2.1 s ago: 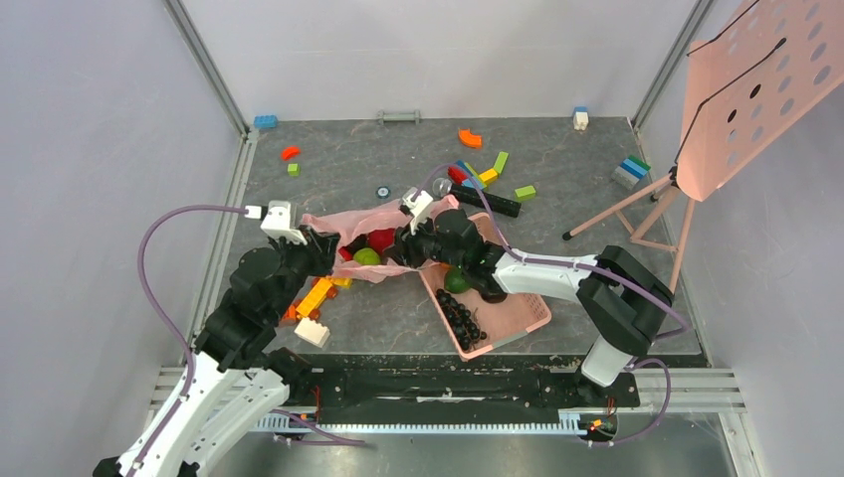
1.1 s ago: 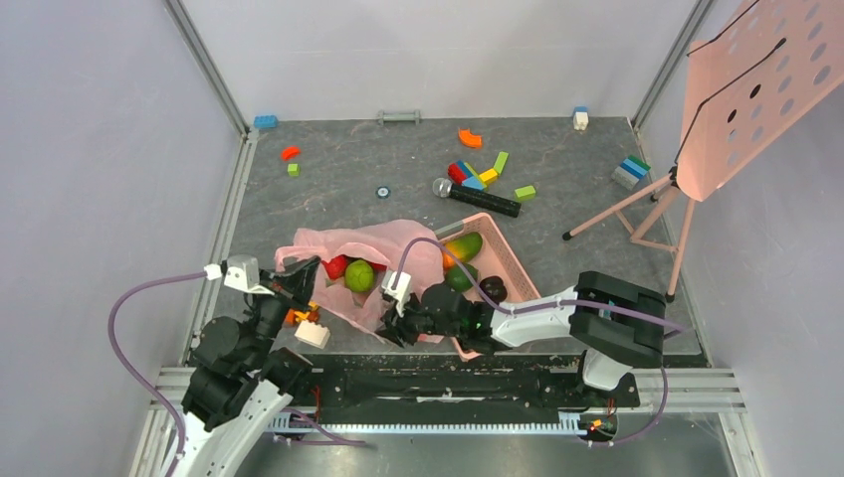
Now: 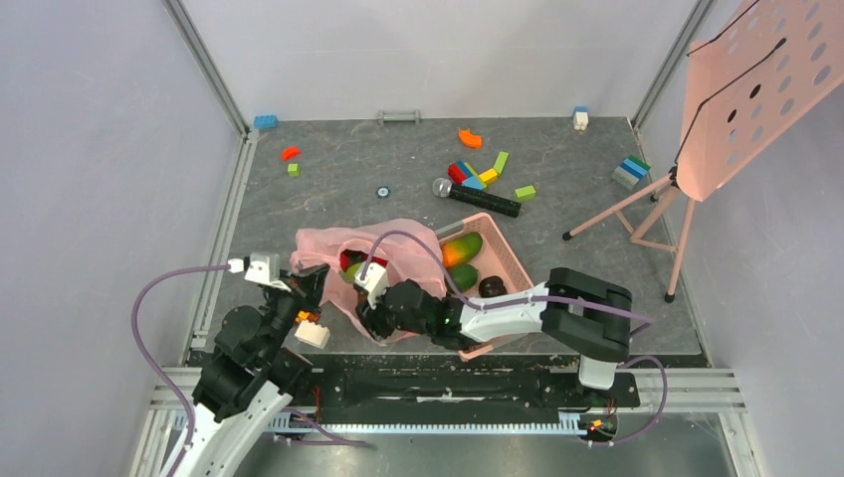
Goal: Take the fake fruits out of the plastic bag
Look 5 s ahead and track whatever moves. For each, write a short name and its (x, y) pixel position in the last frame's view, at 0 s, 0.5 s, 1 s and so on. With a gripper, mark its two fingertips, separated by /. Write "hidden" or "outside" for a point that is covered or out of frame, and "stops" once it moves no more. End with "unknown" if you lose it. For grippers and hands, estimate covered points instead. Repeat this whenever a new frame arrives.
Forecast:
light green round fruit: (356, 275) (359, 277) (360, 276) (361, 275) (359, 277) (357, 278) (364, 274) (385, 262) (411, 252) (467, 267) (496, 286)
robot's right gripper: (355, 323)/(363, 311) (367, 346)/(374, 333) (371, 310)/(386, 292) (356, 282)/(373, 268) (356, 280)/(378, 268) (349, 279)/(371, 267) (360, 277)/(377, 267) (372, 272)/(390, 261) (404, 262)/(423, 251) (471, 253)/(493, 247) (484, 295)/(504, 289)

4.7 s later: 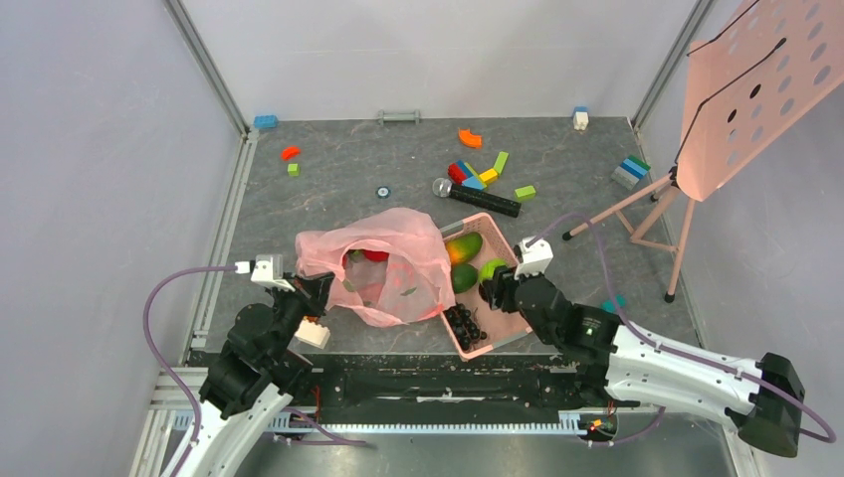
pink plastic bag: (374, 266) (374, 266) (374, 266) (374, 266) (374, 266) (374, 266) (371, 261) (363, 252) (360, 247) (367, 249) (373, 250)
light green round fruit: (494, 274) (498, 298) (501, 321) (501, 321) (501, 321) (501, 321) (501, 321) (501, 321) (506, 324) (516, 331) (519, 335)
red apple: (374, 250) (374, 250) (374, 250) hidden hidden hidden hidden (363, 243) (361, 239) (367, 239) (372, 242)
pink basket: (485, 286) (485, 286) (485, 286) (485, 286) (485, 286) (485, 286) (485, 286) (485, 286) (490, 288) (502, 293) (505, 295)
robot's right gripper: (485, 280)/(507, 275) (478, 299)/(509, 289) (474, 262)/(505, 252) (396, 265)/(415, 251) (363, 290)/(378, 278) (363, 269)/(377, 261) (350, 251)/(378, 237) (357, 239)/(388, 223) (366, 246)/(386, 234) (380, 242)/(398, 231) (369, 248)/(390, 233)

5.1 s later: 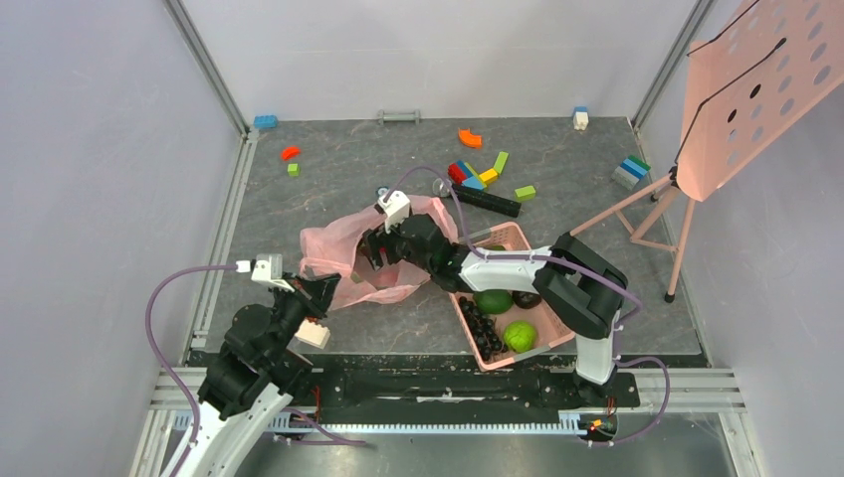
pink plastic bag: (374, 250) (366, 245) (355, 242) (353, 242) (370, 245) stops
red apple: (373, 242) (368, 239) (357, 233) hidden (379, 233) (382, 238) (403, 261) (463, 270) hidden hidden (516, 274)
robot's right gripper: (363, 247)/(387, 228) (348, 230)/(377, 213) (335, 218)/(366, 203) (344, 220)/(362, 211) (373, 226)/(393, 213) (372, 234)/(390, 218) (388, 268)/(400, 246) (456, 265)/(476, 248) (500, 271)/(526, 265) (500, 269)/(534, 263) (491, 260)/(526, 251)

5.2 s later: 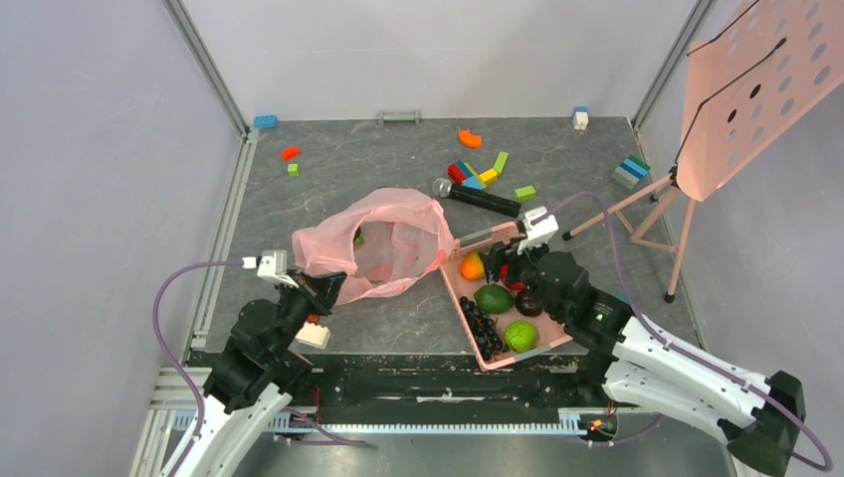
pink plastic bag: (376, 244) (374, 245) (369, 249) (370, 254) (371, 259) (372, 260) (373, 261) (374, 258) (383, 254) (387, 249) (389, 243)
robot's left gripper: (344, 272)/(344, 272) (342, 273)/(342, 273) (324, 264)/(334, 263) (316, 256)/(348, 254) (321, 221)/(358, 223) (308, 202)/(340, 190) (306, 232)/(332, 214) (319, 236)/(343, 220) (339, 230)/(358, 218) (350, 229)/(367, 218) (353, 227)/(369, 217)
robot's right gripper: (477, 252)/(507, 240) (403, 270)/(421, 252) (364, 260)/(379, 248) (370, 268)/(385, 257) (375, 267)/(390, 257) (373, 266)/(388, 255) (373, 265)/(390, 254) (376, 271)/(392, 259) (379, 262)/(401, 246) (369, 254)/(394, 235) (363, 248)/(389, 228)

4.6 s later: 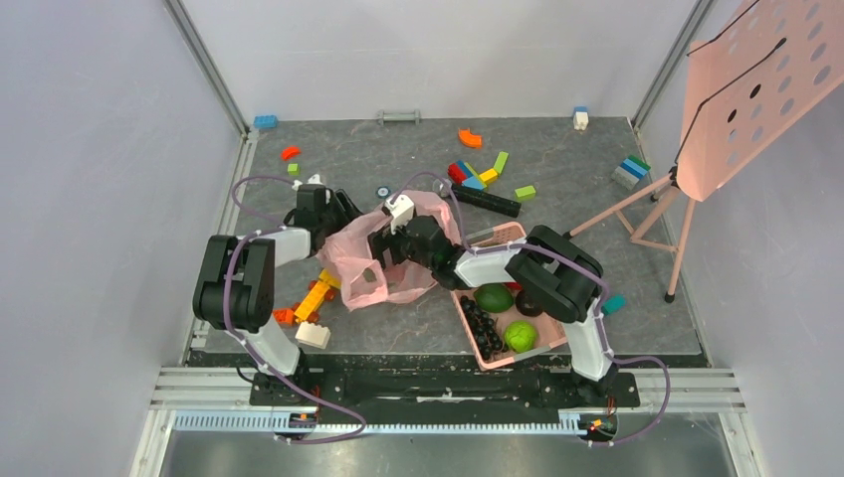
dark purple round fruit: hidden hidden hidden (382, 237) hidden hidden hidden hidden (403, 238) (427, 245) (474, 268)
robot's right gripper: (366, 251)/(391, 232) (362, 247)/(387, 228) (373, 245)/(387, 234) (390, 243)/(405, 232) (374, 242)/(399, 222) (360, 237)/(385, 216) (362, 240)/(385, 224) (379, 242)/(398, 228) (392, 242)/(412, 228) (401, 251)/(421, 232) (465, 260)/(489, 245)

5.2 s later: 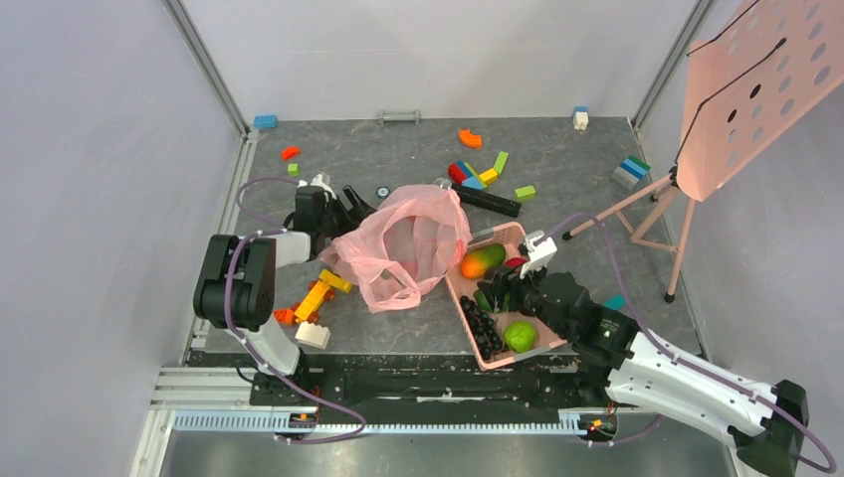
pink plastic bag: (397, 246) (397, 246) (398, 248) (398, 249) (397, 249) (395, 249) (382, 228) (377, 219) (395, 215) (411, 208) (410, 210)
dark purple round fruit: (496, 291) (495, 313) stops
robot's left gripper: (357, 228)/(379, 213) (354, 230)/(376, 214) (348, 232)/(371, 215) (337, 230)/(362, 212) (334, 231)/(359, 212) (326, 223)/(352, 204) (306, 222)/(337, 205) (303, 225)/(334, 207) (305, 232)/(335, 214) stops
robot's right gripper: (478, 282)/(502, 270) (481, 316)/(502, 305) (478, 321)/(507, 305) (480, 280)/(516, 265) (457, 232)/(494, 214) (427, 202)/(432, 197) (397, 144)/(398, 143) (385, 146)/(386, 144) (437, 190)/(473, 167) (474, 179)/(515, 158) (418, 191)/(432, 178)

